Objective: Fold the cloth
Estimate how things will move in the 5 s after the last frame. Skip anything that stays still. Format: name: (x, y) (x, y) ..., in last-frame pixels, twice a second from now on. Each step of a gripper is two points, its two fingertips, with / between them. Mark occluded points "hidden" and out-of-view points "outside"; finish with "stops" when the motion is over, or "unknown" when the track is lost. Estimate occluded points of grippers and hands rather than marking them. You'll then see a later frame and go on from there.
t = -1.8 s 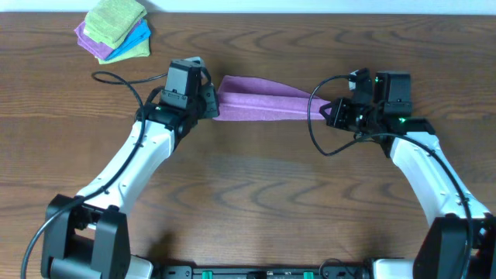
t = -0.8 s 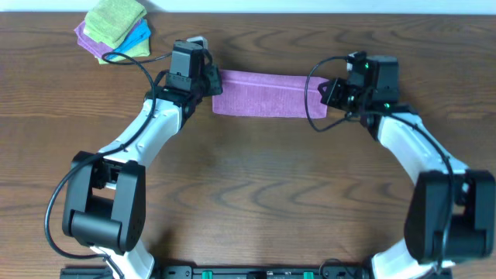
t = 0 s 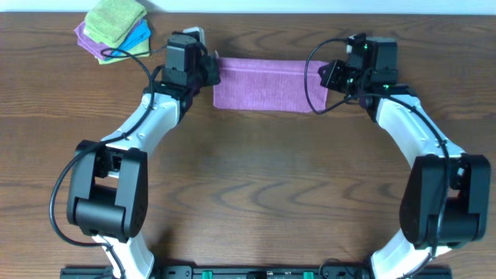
purple cloth: (270, 84) (274, 59) (275, 49) (276, 43) (275, 63) (281, 92) (291, 122) (292, 117) (283, 80) (270, 77) (268, 139)
robot's left gripper: (211, 59)/(212, 59) (210, 27)/(211, 27) (210, 11)/(210, 11) (209, 19)/(210, 19) (201, 42)/(202, 42) (215, 71)/(216, 72) (215, 106)/(216, 106) (217, 94)/(218, 94) (209, 56)/(210, 56) (209, 90)/(210, 90) (201, 136)/(201, 136)
robot's right gripper: (321, 67)/(321, 67) (326, 35)/(326, 35) (332, 18)/(332, 18) (330, 19)/(330, 19) (332, 50)/(332, 50) (336, 74)/(336, 74) (346, 102)/(346, 102) (345, 96)/(345, 96) (335, 61)/(335, 61) (322, 81)/(322, 81) (319, 140)/(319, 140)

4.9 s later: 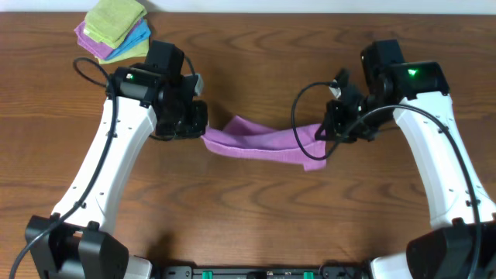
purple cloth: (267, 144) (268, 118) (255, 113) (234, 123) (227, 127) (227, 127) (227, 127) (240, 136) (254, 145) stops
robot's left gripper: (202, 134)/(202, 134) (203, 112)/(203, 112) (201, 85)/(201, 85) (182, 146)/(202, 146) (190, 110)/(191, 110) (176, 102)/(176, 102) (175, 101)/(176, 101) (162, 100)/(162, 100) (161, 97)/(162, 97) (175, 117)/(175, 117) (184, 140)/(198, 135)
robot's right gripper: (318, 139)/(318, 139) (320, 119)/(320, 119) (327, 82)/(328, 82) (310, 127)/(338, 130) (298, 116)/(298, 116) (286, 117)/(286, 117) (269, 137)/(269, 137) (273, 142)/(273, 142) (304, 176)/(304, 176) (302, 169)/(302, 169) (303, 162)/(303, 162)

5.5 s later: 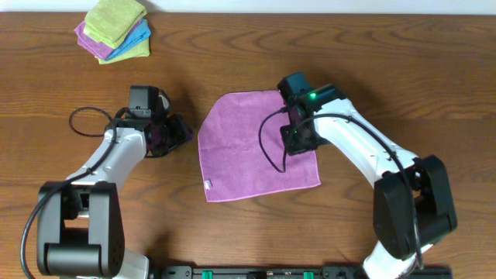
robot's left gripper: (179, 140)/(193, 132) (189, 142)/(201, 131) (202, 131)/(211, 119) (208, 121)/(215, 109) (207, 114)/(213, 101) (221, 108)/(227, 95) (216, 97)/(221, 84) (202, 81)/(205, 70) (195, 84)/(196, 78) (201, 88)/(201, 88) (197, 99)/(198, 99)
robot's right gripper: (300, 147)/(300, 147) (292, 143)/(292, 143) (282, 145)/(282, 145) (273, 163)/(273, 163) (260, 166)/(260, 166) (256, 165)/(256, 165) (252, 167)/(252, 167) (253, 167)/(253, 167) (265, 163)/(265, 163) (290, 121)/(290, 121) (334, 130)/(334, 130)

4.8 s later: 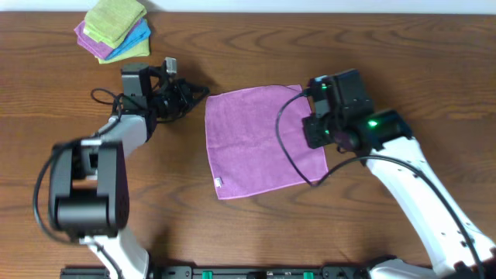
purple cloth: (263, 141) (263, 141) (263, 141) (263, 141) (263, 141) (263, 141) (263, 141) (263, 141) (263, 140) (262, 131) (260, 121)
robot's left gripper: (207, 90)/(208, 90) (194, 135)/(194, 135) (180, 190)/(181, 190) (193, 199)/(204, 192) (214, 190)/(221, 184) (217, 193)/(225, 187) (221, 196)/(229, 190) (219, 194)/(226, 189) (222, 192)/(222, 192) (228, 167)/(229, 167) (213, 139)/(213, 139)
robot's right gripper: (312, 125)/(312, 125) (353, 134)/(353, 134) (361, 146)/(361, 146) (343, 166)/(351, 169) (340, 162)/(352, 166) (331, 169)/(342, 174) (325, 167)/(332, 172) (322, 170)/(327, 172) (323, 173)/(323, 173) (326, 158)/(326, 158) (321, 128)/(321, 128)

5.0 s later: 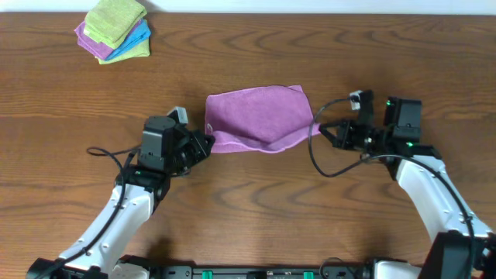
purple cloth: (260, 120) (259, 112) (257, 100) (256, 105) stops
robot's left gripper: (212, 137)/(212, 137) (203, 101)/(204, 101) (205, 76)/(205, 76) (204, 97)/(205, 97) (202, 117)/(203, 117) (190, 114)/(205, 108) (206, 83)/(206, 83) (206, 99)/(207, 99) (209, 107)/(209, 107) (208, 111)/(208, 111) (208, 111)/(208, 111)
robot's right gripper: (319, 126)/(319, 126) (313, 93)/(313, 93) (307, 68)/(307, 68) (307, 90)/(307, 90) (312, 102)/(312, 102) (308, 98)/(318, 103) (323, 90)/(323, 90) (336, 96)/(336, 96) (328, 93)/(343, 98) (299, 91)/(324, 100) (293, 97)/(314, 107)

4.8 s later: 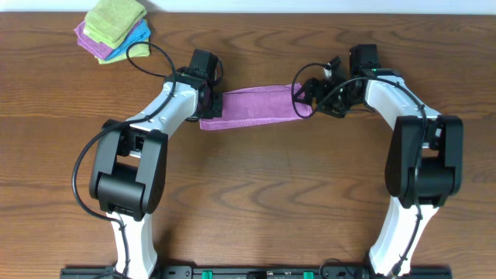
purple cloth: (255, 107) (255, 107) (255, 106) (252, 104) (245, 101) (238, 99) (233, 98) (229, 100) (225, 102) stops
robot's left gripper: (208, 111)/(208, 111) (208, 111)/(208, 111) (208, 111)/(208, 111) (208, 111)/(209, 111) (209, 109)/(209, 109) (209, 109)/(209, 109) (209, 107)/(210, 107) (196, 95)/(197, 95) (162, 51)/(162, 51) (144, 48)/(144, 48) (144, 48)/(145, 48)
robot's right gripper: (294, 97)/(316, 107) (290, 95)/(306, 105) (296, 102)/(299, 104) (293, 96)/(293, 96) (273, 82)/(273, 82) (261, 72)/(261, 72) (246, 78)/(246, 78) (246, 81)/(246, 81) (225, 96)/(225, 96) (223, 96)/(223, 96) (209, 106)/(210, 106)

